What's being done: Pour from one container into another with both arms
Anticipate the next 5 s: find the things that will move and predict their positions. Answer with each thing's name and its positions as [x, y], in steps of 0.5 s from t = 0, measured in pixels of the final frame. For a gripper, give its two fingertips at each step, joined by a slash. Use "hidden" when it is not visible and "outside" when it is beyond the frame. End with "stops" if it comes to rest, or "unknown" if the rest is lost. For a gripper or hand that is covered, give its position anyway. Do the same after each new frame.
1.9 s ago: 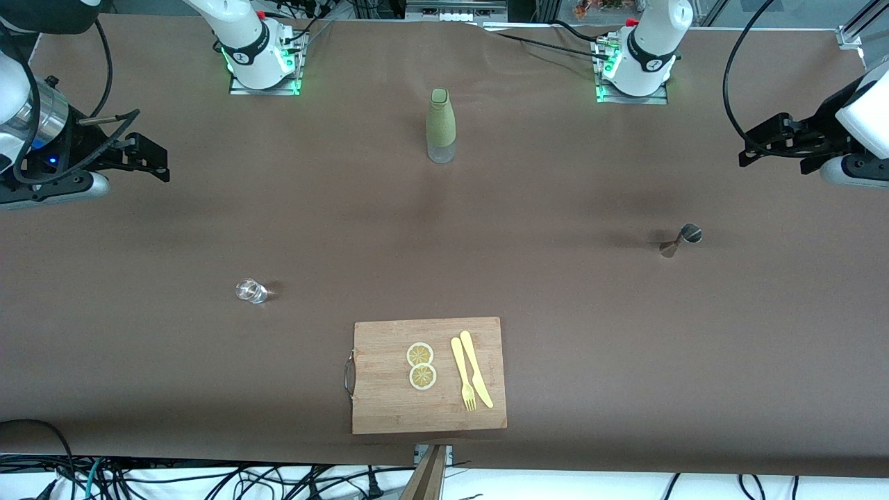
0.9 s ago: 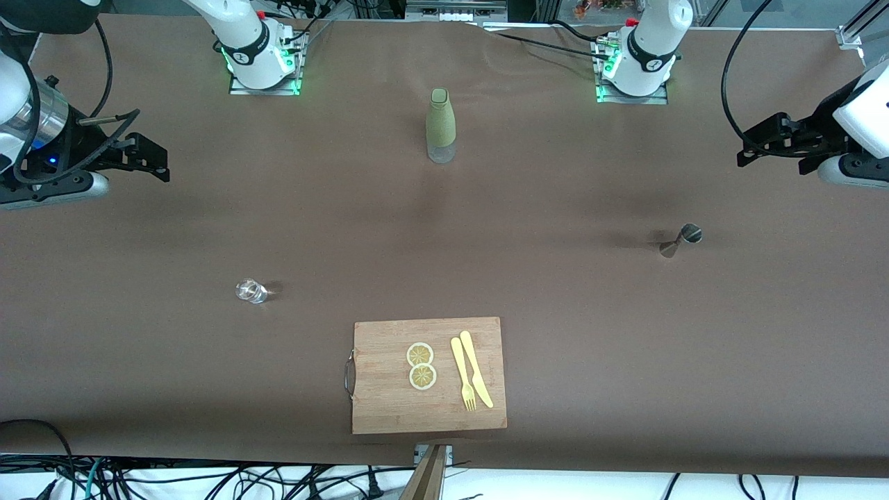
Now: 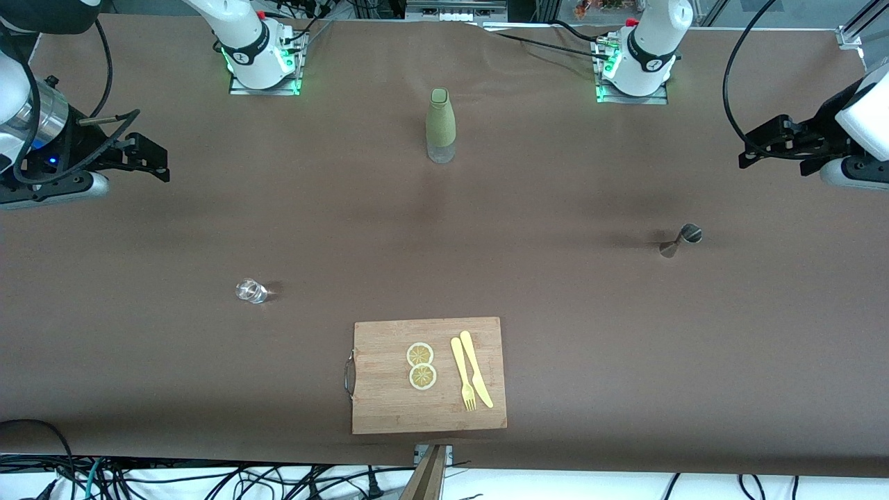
robot's left gripper: [742, 161]/[799, 168] [758, 166]/[814, 178] [790, 173]/[832, 204] [802, 168]/[821, 210] [782, 164]/[786, 208] [743, 186]/[740, 226] [716, 210]/[720, 246] [691, 221]/[697, 255] [678, 223]/[683, 258] [673, 225]/[677, 257] [670, 237]/[671, 245]
robot's right gripper: [108, 186]/[164, 177] [108, 186]/[164, 177] [108, 186]/[164, 177] [108, 186]/[164, 177] [107, 186]/[164, 177] [95, 187]/[152, 180] [91, 186]/[148, 180] [112, 182]/[162, 158] [149, 215]/[178, 174] [166, 252]/[170, 207] [201, 274]/[200, 235]

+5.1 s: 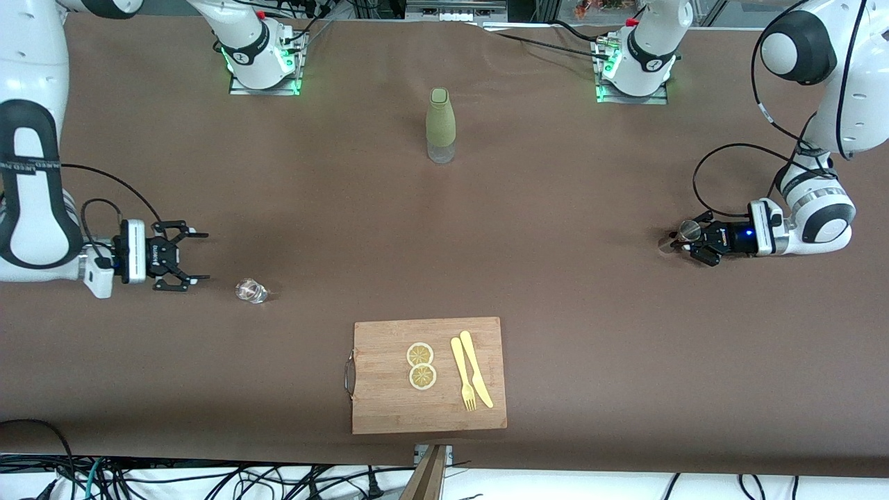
metal jigger: [681, 237] [661, 240] [586, 250] [520, 258] [459, 255] [422, 244] [407, 245] [403, 247] [399, 251] [392, 250] [390, 251]
robot's left gripper: [670, 237]/[671, 245] [654, 237]/[654, 245] [578, 245]/[577, 254] [512, 257]/[511, 265] [453, 253]/[452, 262] [415, 240]/[415, 248] [403, 244]/[402, 253] [405, 250]/[405, 258] [397, 251]/[397, 260] stops
robot's right gripper: [208, 275]/[206, 237] [224, 288]/[221, 253] [231, 308]/[230, 272] [249, 307]/[247, 272] [261, 304]/[258, 270] [267, 301]/[263, 266] [269, 298]/[266, 267] [269, 293]/[267, 266] [271, 287]/[269, 269] [272, 282]/[271, 273] [270, 280]/[270, 275]

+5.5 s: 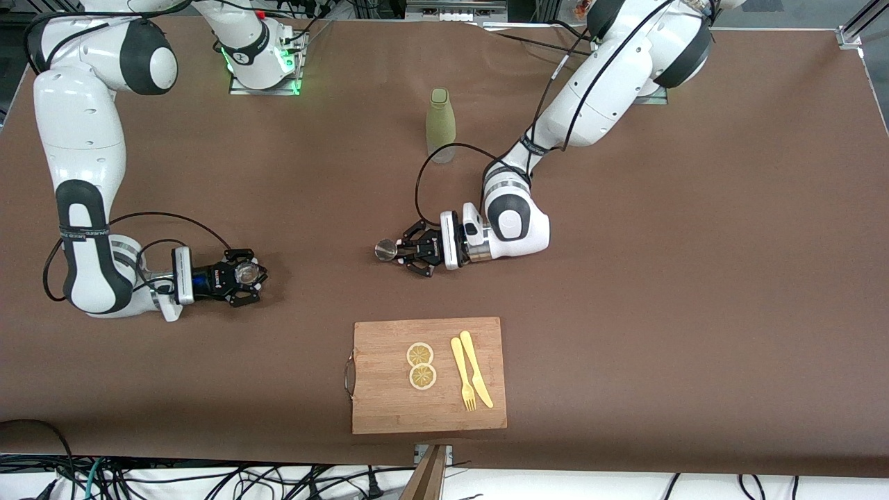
small clear glass cup: [249, 274] [257, 273] [273, 271] [280, 266] [288, 261] [304, 256] [310, 247] [317, 239] [323, 235] [329, 233] [335, 233]
metal jigger: [388, 251] [380, 248] [371, 240] [365, 239] stops
robot's left gripper: [386, 251]/[387, 259] [379, 247]/[380, 256] [371, 241]/[371, 249] [368, 240]/[368, 248] stops
robot's right gripper: [273, 274]/[272, 269] [283, 274]/[282, 269] [300, 271]/[299, 265] [306, 269]/[305, 263] [317, 263]/[316, 257] [332, 258]/[331, 252] [337, 252]/[337, 246] [344, 244]/[344, 238] [348, 240]/[348, 234] [353, 239]/[353, 234] [360, 239]/[359, 233]

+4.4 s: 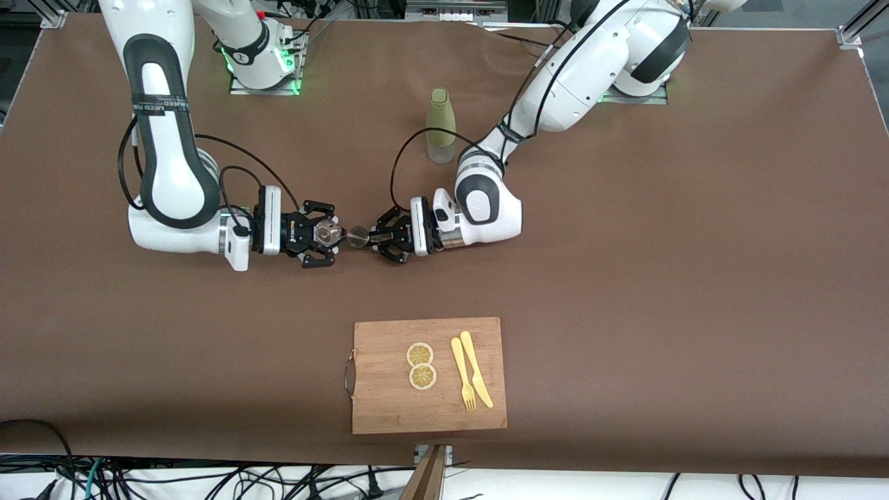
small clear glass cup: [328, 233] [334, 233] [337, 233] [340, 233] [343, 233] [346, 231] [347, 227] [331, 218] [291, 221] [260, 225] [243, 233]
metal jigger: [358, 237] [360, 239] [361, 240] [362, 241] [363, 242] [363, 242] [363, 243] [366, 246] [379, 253] [405, 261] [453, 264]
robot's left gripper: [361, 237]/[362, 246] [361, 238]/[362, 246] [363, 240]/[364, 248] [364, 241]/[365, 249] [364, 241]/[365, 249] [365, 241]/[366, 250] [364, 241]/[366, 250] [366, 244]/[367, 253] [375, 252]/[377, 261] [403, 257]/[405, 266] [447, 264]/[448, 273]
robot's right gripper: [353, 239]/[353, 233] [358, 240]/[358, 234] [363, 239]/[363, 233] [362, 241]/[362, 235] [368, 241]/[368, 236] [369, 243]/[369, 237] [370, 234]/[370, 228] [359, 223]/[359, 217] [326, 219]/[326, 213] [287, 227]/[286, 221] [271, 234]/[271, 228]

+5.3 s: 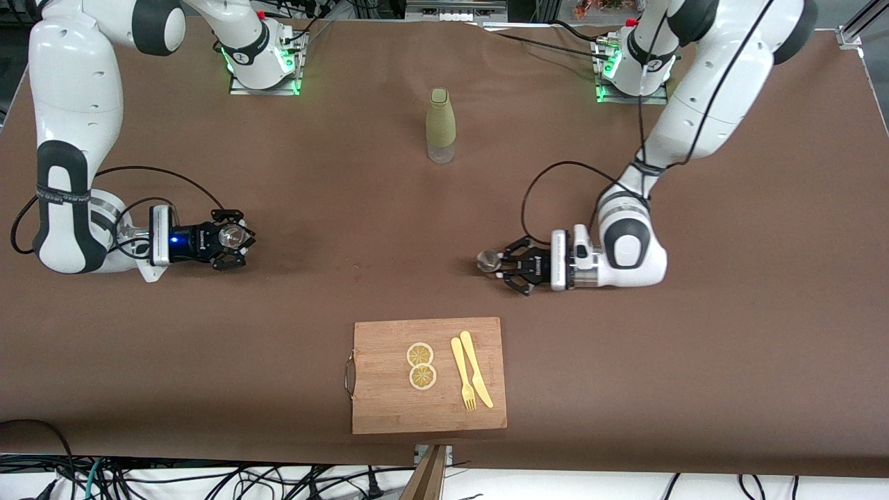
small clear glass cup: [233, 237] [239, 242] [245, 246] stops
metal jigger: [488, 264] [565, 251] [642, 237] [671, 231] stops
robot's left gripper: [486, 263]/[486, 272] [584, 252]/[583, 260] [636, 236]/[635, 244] [666, 229]/[667, 237] [659, 229]/[659, 237] [666, 230]/[667, 249] [705, 223]/[701, 258] [741, 218]/[742, 255] [720, 205]/[735, 237] [685, 170]/[720, 200] [720, 165]/[764, 191]
robot's right gripper: [261, 238]/[260, 233] [261, 245]/[261, 240] [269, 247]/[269, 242] [270, 249]/[270, 241] [269, 253]/[268, 237] [252, 261]/[251, 234] [238, 264]/[236, 236] [204, 265]/[199, 235] [182, 268]/[177, 234] [145, 253]/[148, 208] [100, 209]/[130, 164]

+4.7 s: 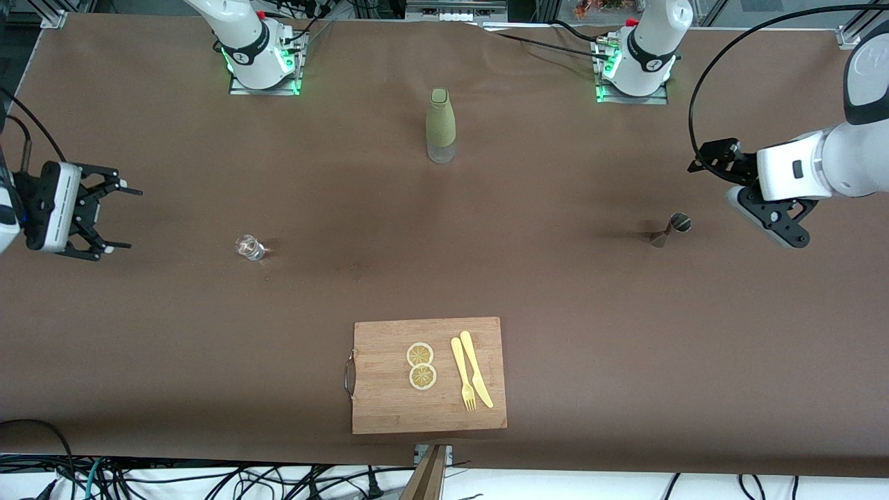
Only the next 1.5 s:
robot's left gripper: [693, 167]/[730, 197] [724, 156]/[776, 173] [709, 160]/[764, 172] [706, 169]/[761, 179]
robot's right gripper: [126, 243]/[138, 194] [89, 182]/[129, 142] [86, 148]/[140, 122] [74, 148]/[131, 126]

